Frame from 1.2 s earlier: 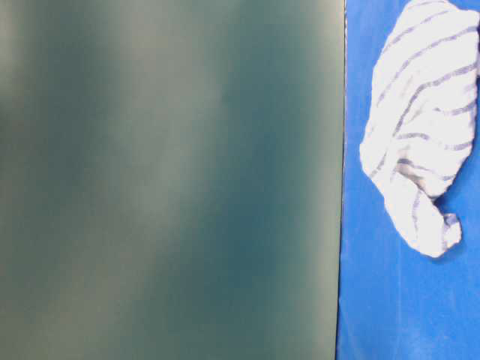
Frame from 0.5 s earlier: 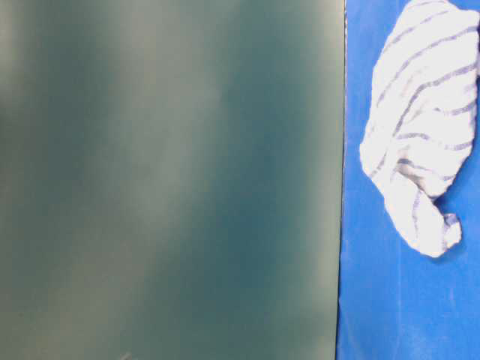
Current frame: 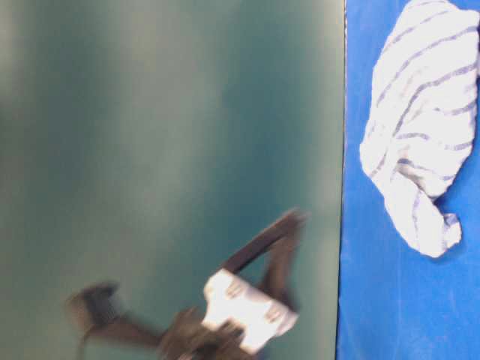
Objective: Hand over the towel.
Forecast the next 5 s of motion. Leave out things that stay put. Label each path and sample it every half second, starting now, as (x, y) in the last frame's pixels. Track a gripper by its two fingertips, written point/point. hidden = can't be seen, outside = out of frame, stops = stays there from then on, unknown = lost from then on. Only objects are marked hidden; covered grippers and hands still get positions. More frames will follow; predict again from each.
white towel with blue stripes: (422, 116) (422, 116) (416, 127) (313, 191) (208, 255) (206, 254) (208, 254) (225, 297) (235, 282) (239, 227) (293, 207)
left gripper: (304, 215)/(296, 212) (442, 171)/(408, 174) (428, 195)/(421, 193) (260, 242)/(254, 239) (90, 289)/(86, 286) (85, 289)/(80, 285) (84, 289)/(80, 286) (75, 288)/(71, 285) (64, 298)/(50, 302) (52, 316)/(21, 333) outside
right gripper: outside outside outside outside outside (109, 2)/(120, 1) (134, 215)/(150, 207) (146, 289)/(150, 269) (144, 283)/(144, 264) (131, 224)/(133, 215) (206, 206)/(205, 199)

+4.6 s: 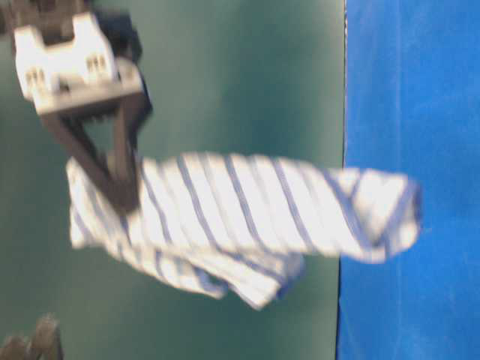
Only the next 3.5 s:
white towel with blue stripes: (240, 216) (307, 204) (374, 193) (438, 191) (444, 196) (433, 194) stops
right gripper: (129, 212)/(131, 205) (226, 204)/(224, 198) (322, 196)/(318, 190) (431, 187)/(424, 182) (465, 184)/(454, 181) (362, 161)/(367, 157) (149, 100)/(161, 96) (91, 73)/(103, 70)

